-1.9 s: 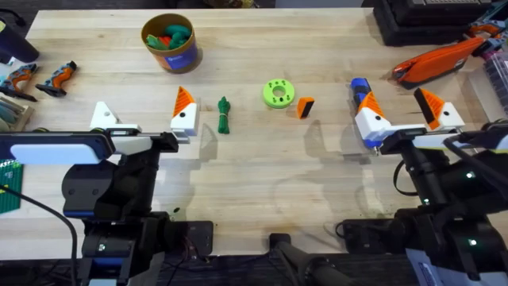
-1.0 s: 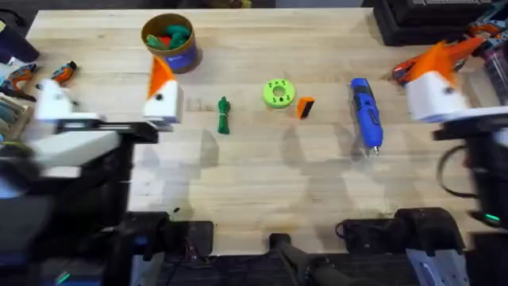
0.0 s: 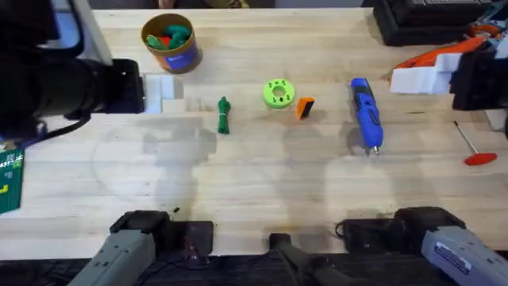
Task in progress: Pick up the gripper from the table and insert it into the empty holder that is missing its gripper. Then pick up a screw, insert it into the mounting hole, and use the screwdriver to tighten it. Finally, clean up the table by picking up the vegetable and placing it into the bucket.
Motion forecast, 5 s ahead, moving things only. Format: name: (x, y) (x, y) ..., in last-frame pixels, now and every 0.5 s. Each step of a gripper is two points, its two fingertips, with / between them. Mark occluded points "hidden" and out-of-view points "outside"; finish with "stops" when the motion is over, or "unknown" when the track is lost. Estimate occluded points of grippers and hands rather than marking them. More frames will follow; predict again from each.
left gripper: (52, 89)/(163, 87) (111, 102)/(193, 102) (179, 111)/(235, 114) (188, 111)/(237, 118) (198, 111)/(230, 119) (206, 111)/(219, 118) (196, 101)/(210, 107) (164, 80)/(179, 85) (138, 72)/(174, 76) (123, 82)/(209, 86) (93, 71)/(189, 71)
right gripper: (399, 80)/(504, 83) (391, 82)/(494, 84) stops

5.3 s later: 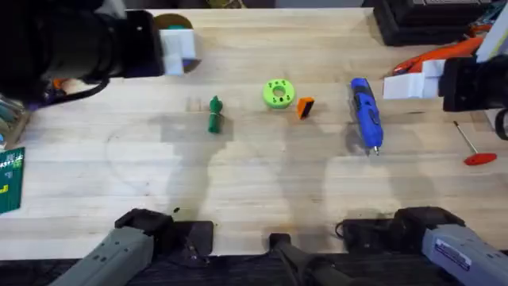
left gripper: (75, 65)/(178, 62) (65, 89)/(176, 68) (126, 87)/(206, 84) (150, 94)/(223, 105) (175, 98)/(244, 128) (192, 105)/(252, 147) (206, 110)/(260, 162) stops
right gripper: (391, 84)/(494, 87) (391, 84)/(494, 87) (391, 84)/(494, 87) (391, 84)/(494, 87) (391, 84)/(494, 87) (391, 84)/(494, 87) (391, 84)/(494, 87) (391, 84)/(494, 87) (391, 84)/(494, 87) (391, 83)/(494, 85) (386, 79)/(484, 76)

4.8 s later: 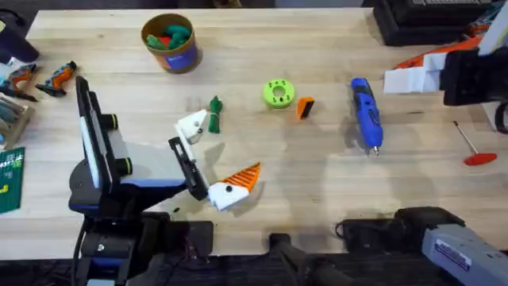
orange gripper fingertip with black pad: (305, 107) (305, 107) (305, 107) (305, 107) (305, 107) (305, 107) (305, 107) (305, 107) (304, 96) (302, 82) (301, 68)
right gripper: (391, 81)/(494, 83) (377, 76)/(470, 65) (314, 90)/(375, 70) (291, 102)/(338, 88) (294, 99)/(336, 91) (290, 102)/(330, 95) (288, 108)/(324, 101) (296, 109)/(317, 104) (298, 97)/(314, 95) (299, 81)/(313, 83) (300, 66)/(312, 72)

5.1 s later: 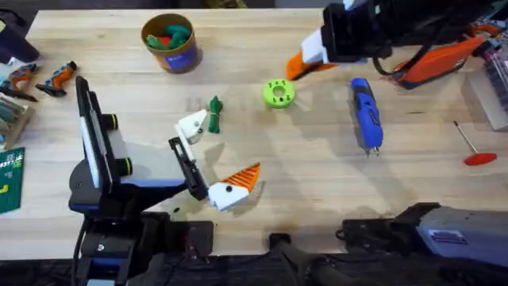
orange gripper fingertip with black pad: (301, 65) (253, 74) (240, 73) (243, 109) (232, 128) (224, 130) (221, 128) (218, 129) (214, 129) (208, 124) (206, 122)
right gripper: (300, 63)/(312, 69) (259, 65)/(268, 79) (252, 70)/(256, 83) (255, 102)/(260, 116) (243, 120)/(249, 132) (235, 122)/(242, 133) (232, 119)/(238, 131) (229, 118)/(235, 131) (222, 119)/(229, 132) (216, 112)/(223, 126) (213, 110)/(221, 125)

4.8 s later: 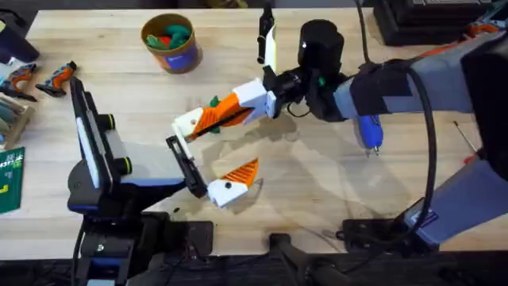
left gripper: (202, 108)/(258, 157) (202, 108)/(258, 157) (234, 120)/(260, 161) stops
right gripper: (214, 110)/(221, 124) (212, 111)/(220, 126) (201, 109)/(223, 129) (229, 99)/(256, 110) (258, 89)/(290, 91) (279, 84)/(315, 78) (270, 97)/(309, 84) (265, 103)/(303, 90) (266, 102)/(295, 94) (269, 102)/(290, 97) (273, 102)/(287, 99)

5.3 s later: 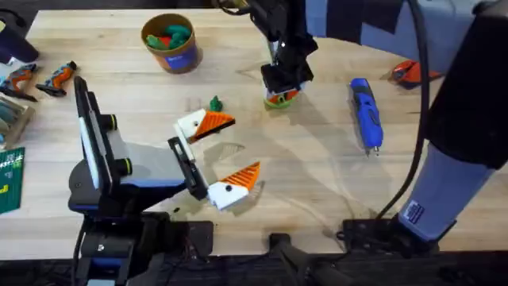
small black screw: (282, 99) (282, 99) (282, 99) (283, 90) (291, 54) (256, 85) hidden hidden hidden hidden hidden
right gripper: (275, 102)/(286, 99) (279, 102)/(284, 100) (279, 102)/(284, 100) (280, 90)/(285, 88) (289, 54)/(294, 52) (253, 82)/(258, 84) (226, 96)/(231, 98) (214, 106)/(218, 108) (205, 115)/(209, 116) (198, 121)/(203, 122) (195, 123)/(200, 124)

